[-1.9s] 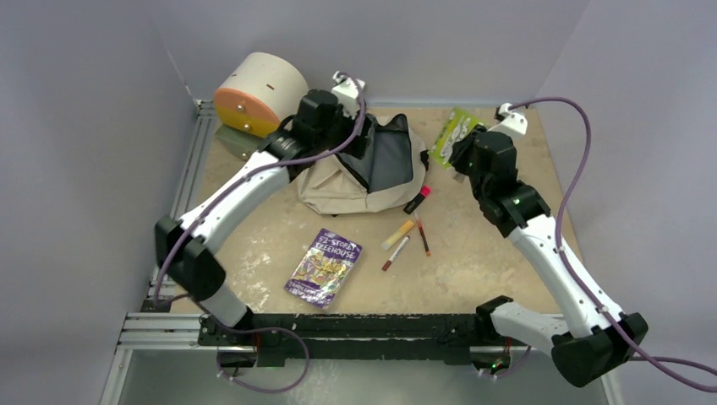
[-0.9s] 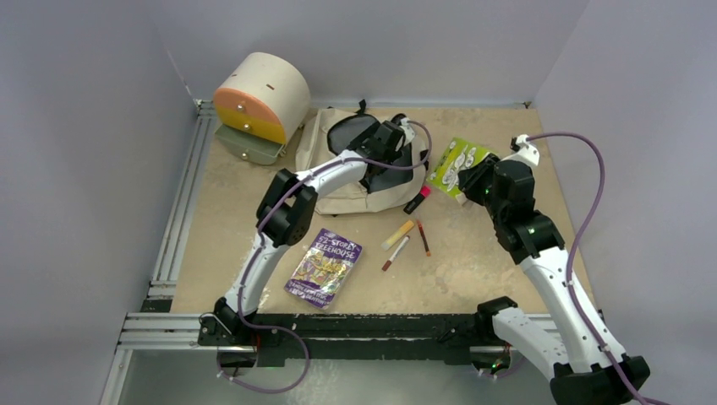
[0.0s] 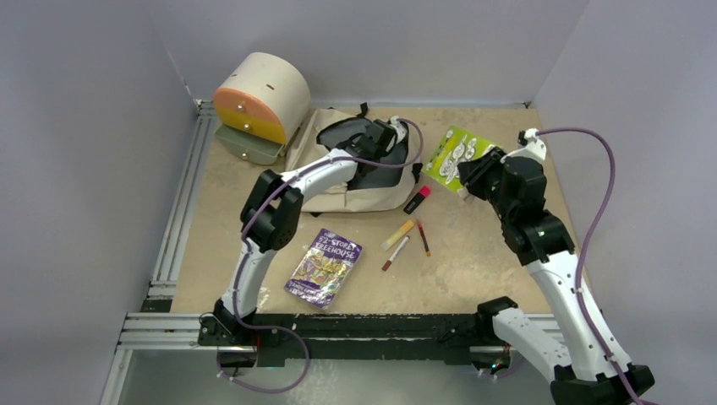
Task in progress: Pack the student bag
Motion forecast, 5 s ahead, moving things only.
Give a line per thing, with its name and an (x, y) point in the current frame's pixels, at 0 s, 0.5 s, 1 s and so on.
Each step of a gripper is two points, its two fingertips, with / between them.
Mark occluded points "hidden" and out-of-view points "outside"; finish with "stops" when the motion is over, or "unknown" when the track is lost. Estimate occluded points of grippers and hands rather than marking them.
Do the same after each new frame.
green book: (459, 160) (440, 143) (416, 143) (392, 147) (373, 149) (353, 154) hidden hidden hidden hidden hidden
robot's left gripper: (357, 153)/(358, 154) (351, 139)/(352, 140) (349, 147)/(350, 147) (348, 152)/(350, 152) (348, 150)/(349, 150) (347, 149)/(348, 149) (344, 148)/(345, 148) (342, 147)/(344, 148) (341, 147)/(343, 147) (345, 150)/(348, 152) (343, 150)/(363, 157)
robot's right gripper: (462, 164)/(468, 167) (446, 147)/(451, 151) (423, 142)/(428, 146) (398, 151)/(403, 154) (377, 150)/(381, 154) (348, 160)/(352, 164) (335, 160)/(337, 163) (330, 160)/(337, 166) (340, 149)/(356, 158) (373, 137)/(393, 145) (401, 167)/(423, 172)

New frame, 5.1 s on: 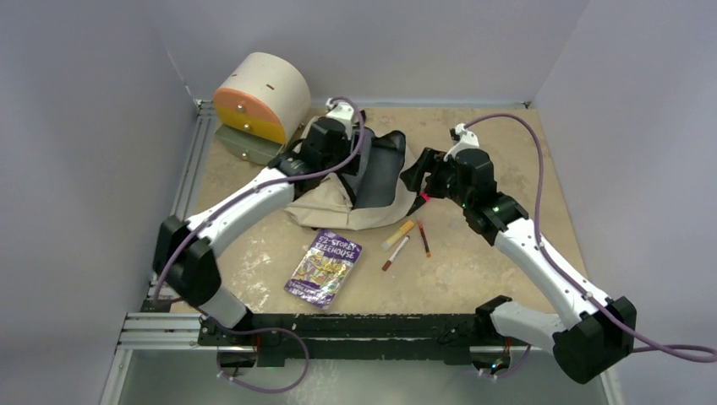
robot's left gripper: (334, 153)/(358, 159) (292, 246)/(316, 234) (294, 299)/(318, 282) (298, 306)/(321, 289) (301, 295)/(322, 277) (284, 273)/(305, 257) (278, 249)/(306, 240) (319, 250)/(345, 261) (333, 263)/(353, 282) (349, 258)/(363, 276) (342, 262)/(358, 278)
robot's right gripper: (401, 175)/(424, 178) (358, 233)/(379, 230) (342, 241)/(363, 237) (340, 244)/(361, 239) (342, 249)/(354, 245) (349, 261)/(358, 259) (348, 250)/(365, 250) (375, 220)/(392, 225) (395, 212)/(411, 219) stops

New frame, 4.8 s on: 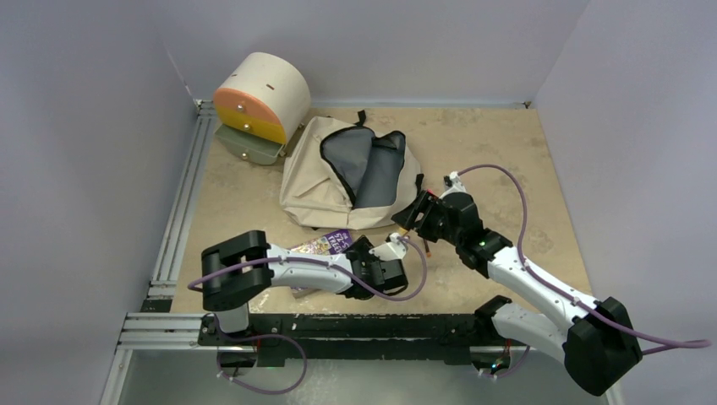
purple book: (320, 263) (318, 263) (314, 264) (308, 268) (309, 271) (308, 271) (306, 272) (306, 275) (306, 277) (308, 278) (324, 260)
robot's left gripper: (344, 257)/(361, 275) (345, 264)/(355, 273) (345, 263)/(347, 265) (338, 266)/(339, 267) (338, 268)/(340, 269) (335, 262)/(337, 263) (330, 261)/(332, 263) (329, 264)/(331, 265) (329, 265)/(331, 266) (332, 268)/(334, 269) (335, 246)/(357, 260)
robot's right gripper: (393, 217)/(409, 224) (391, 218)/(407, 225) (387, 222)/(403, 229) (371, 224)/(388, 230) (342, 243)/(358, 247) (338, 243)/(354, 248) (330, 242)/(346, 247) (320, 249)/(336, 254) (316, 255)/(330, 260) (319, 257)/(321, 258) (332, 244)/(334, 244)

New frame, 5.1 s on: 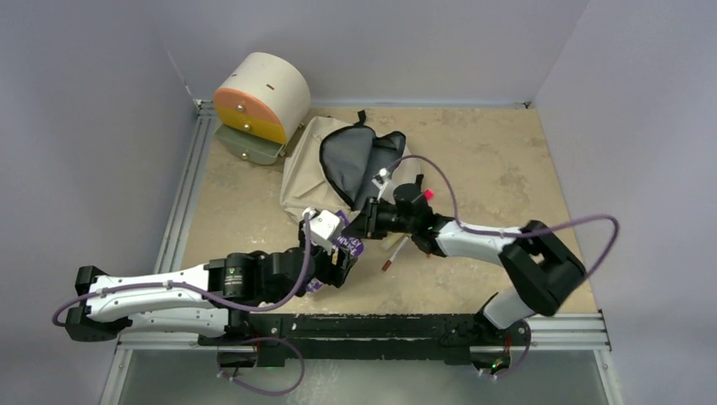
purple book: (329, 253) (361, 208) (366, 224) (356, 236) (352, 233) (353, 236) (349, 234) (348, 232) (367, 211) (416, 174) (439, 172)
robot's left gripper: (335, 241)/(356, 256) (327, 193)/(346, 208) (349, 182)/(355, 213) (354, 199)/(356, 229) (362, 223)/(360, 237) (362, 228)/(361, 234) (358, 226)/(357, 233) (358, 227)/(357, 234) (352, 200)/(355, 226) (342, 171)/(360, 191) (367, 157)/(386, 175)
robot's right gripper: (342, 232)/(345, 232) (383, 203)/(386, 200) (384, 219)/(386, 214) (379, 232)/(380, 226) (379, 227)/(381, 221) (378, 232)/(382, 211) (371, 240)/(374, 213) (364, 235)/(365, 225) (369, 224)/(371, 218) (428, 174)/(433, 176) (442, 174)/(447, 177)

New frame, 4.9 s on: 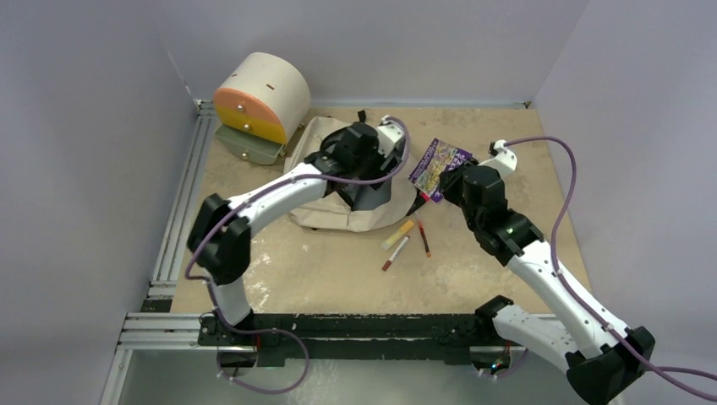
purple book: (440, 171) (434, 177) (428, 178) (415, 172) (402, 164) (387, 155) (377, 154) (374, 157) (367, 156) (350, 152) (339, 152)
robot's left gripper: (365, 156)/(384, 175) (354, 161)/(369, 180) (359, 163)/(360, 165) (348, 147)/(349, 148) (348, 153)/(349, 154) (340, 147)/(342, 148) stops
robot's right gripper: (443, 173)/(448, 176) (437, 182)/(442, 184) (437, 179)/(441, 182) (428, 175)/(432, 177) (405, 166)/(409, 169) (391, 156)/(394, 160) (379, 154)/(382, 157) (383, 158)/(387, 161) (369, 156)/(372, 159) (349, 150)/(352, 153) (332, 148)/(335, 151)

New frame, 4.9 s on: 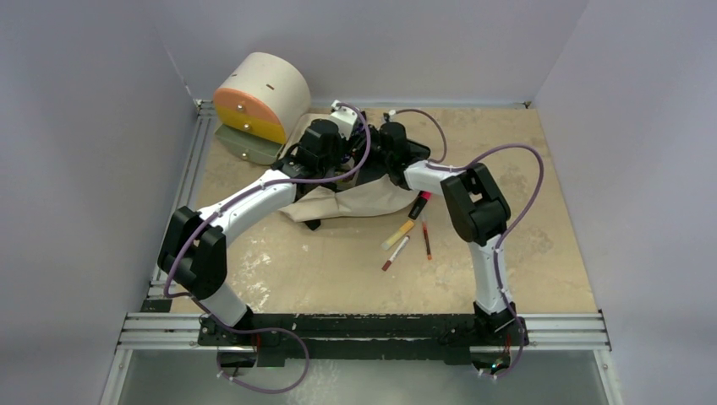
robot's left gripper: (336, 144)/(338, 144) (335, 143)/(337, 144) (335, 143)/(337, 144) (339, 146)/(340, 147) (342, 145)/(360, 154) (318, 145)/(340, 150) (315, 161)/(336, 160) (335, 161)/(338, 160) (387, 155)/(394, 157) (389, 165)/(394, 167) (386, 168)/(388, 169)
robot's right gripper: (335, 147)/(338, 150) (324, 145)/(328, 150) (333, 141)/(345, 152) (362, 131)/(376, 142) (383, 137)/(399, 146) (408, 160)/(425, 169) (410, 165)/(428, 174) (413, 165)/(431, 174) (418, 171)/(437, 181) (410, 178)/(428, 187) (391, 174)/(409, 182)

